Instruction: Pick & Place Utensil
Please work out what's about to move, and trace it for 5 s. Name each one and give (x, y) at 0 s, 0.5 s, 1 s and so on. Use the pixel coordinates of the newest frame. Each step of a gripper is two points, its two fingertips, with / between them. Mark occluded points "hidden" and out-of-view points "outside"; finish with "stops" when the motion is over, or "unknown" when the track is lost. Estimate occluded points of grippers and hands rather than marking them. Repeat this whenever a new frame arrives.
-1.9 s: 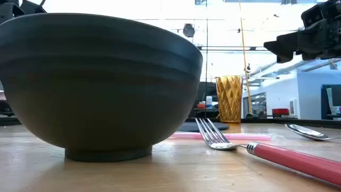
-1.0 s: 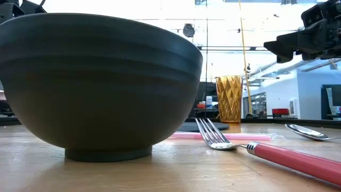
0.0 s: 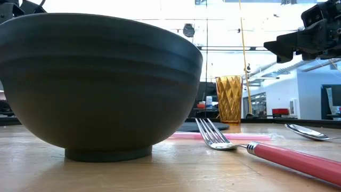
robot's left gripper: (84, 47)/(76, 40) (84, 47)/(76, 40) (84, 47)/(76, 40) (84, 47)/(76, 40) (84, 34)/(77, 22) (87, 48)/(84, 38) (88, 31)/(82, 21) outside (110, 6)/outside (113, 19)/(103, 6) (116, 37)/(106, 24)
robot's right gripper: (277, 46)/(265, 51) (277, 46)/(265, 51) (277, 46)/(265, 51) (277, 46)/(265, 51) (279, 12)/(266, 25) (277, 7)/(266, 20) (272, 10)/(262, 19) outside outside/(237, 1) (243, 6)/(233, 16) (246, 42)/(239, 49)

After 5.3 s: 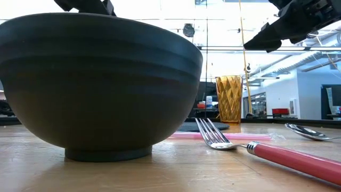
black bowl: (98, 85) (98, 85) (98, 85) (83, 83) (68, 81) (63, 81) (97, 89) (131, 97) (135, 103) (136, 107) (135, 109)
robot's left gripper: (121, 36)/(110, 23) (126, 72)/(117, 63) (123, 95)/(113, 87) (119, 96)/(114, 92) (116, 94)/(115, 93) (119, 95)/(118, 95) (126, 80)/(126, 79) (131, 85)/(131, 85) (134, 90)/(135, 89) (128, 102)/(129, 101) (130, 101)/(131, 100)
robot's right gripper: (251, 41)/(243, 48) (260, 51)/(250, 58) (260, 55)/(251, 60) (259, 50)/(249, 56) stops

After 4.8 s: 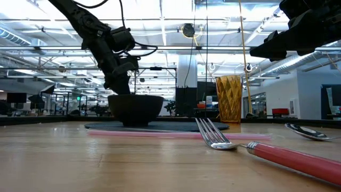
robot's left gripper: (131, 100)/(131, 100) (130, 101)/(131, 100) (128, 101)/(131, 100) (129, 72)/(131, 71) (122, 50)/(121, 48) (114, 35)/(111, 33) (111, 35)/(108, 33) (111, 32)/(105, 28) (119, 42)/(112, 38) (110, 61)/(104, 59) (90, 68)/(84, 66)
robot's right gripper: (259, 49)/(249, 55) (259, 49)/(249, 55) (259, 49)/(249, 55) (259, 49)/(249, 55) (275, 48)/(260, 58) (298, 71)/(280, 82) (316, 84)/(301, 92) (331, 91)/(316, 99) outside/(326, 107) (298, 69)/(271, 78) (268, 108)/(236, 109)

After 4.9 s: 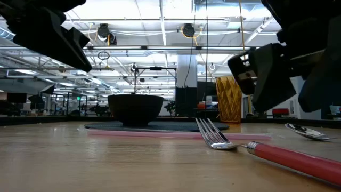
red-handled fork: (282, 154) (282, 154) (282, 154) (282, 158) (243, 161) (163, 156) (157, 150) (157, 149) (158, 149) (158, 149) (162, 145)
robot's left gripper: (92, 69)/(85, 67) (86, 66)/(79, 63) (83, 64)/(76, 62) (86, 63)/(79, 61) stops
robot's right gripper: (284, 113)/(249, 115) (237, 101)/(210, 102) (239, 130)/(212, 125) (253, 163)/(221, 155) (237, 161)/(214, 157) (204, 149)/(195, 149) (212, 152)/(196, 146) (208, 152)/(201, 150) (206, 137)/(186, 135) (200, 147)/(181, 143) (187, 158)/(182, 157)

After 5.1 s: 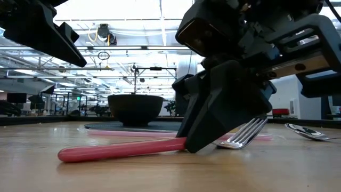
red-handled fork: (163, 145) (135, 117) (131, 125) (127, 133) (126, 134) (126, 134) (126, 134) (126, 134) (132, 132) (127, 132) (111, 130)
robot's left gripper: (86, 64)/(80, 61) (89, 63)/(84, 61) (91, 62)/(86, 60) (90, 62)/(86, 60) (103, 37)/(97, 31) (134, 85)/(130, 80) (149, 108)/(142, 105) (141, 134)/(134, 134) (124, 145)/(119, 147) (106, 153)/(99, 157) (96, 146)/(93, 147)
robot's right gripper: (185, 158)/(182, 156) (147, 124)/(145, 124) (126, 105)/(126, 105) (127, 127)/(126, 127) (149, 85)/(143, 90) (236, 87)/(228, 90) (271, 69)/(258, 77) (272, 69)/(260, 75) stops

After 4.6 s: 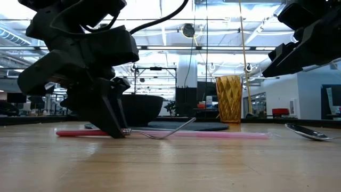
black bowl: (135, 109) (135, 109) (135, 109) (135, 109) (135, 109) (135, 109) (135, 109) (135, 109) (123, 105) (110, 100) (113, 101)
red-handled fork: (126, 132) (106, 129) (93, 125) (96, 116) (102, 96) (110, 70) (111, 70) (108, 71) (103, 92) (101, 116) (103, 115)
robot's left gripper: (106, 153)/(97, 158) (95, 139)/(92, 141) (92, 127)/(89, 129) (94, 120)/(92, 122) (108, 85)/(106, 88) (109, 66)/(107, 70) (113, 68)/(110, 72) (112, 62)/(110, 64) (111, 67)/(111, 68) (115, 67)/(114, 68) (112, 75)/(112, 75)

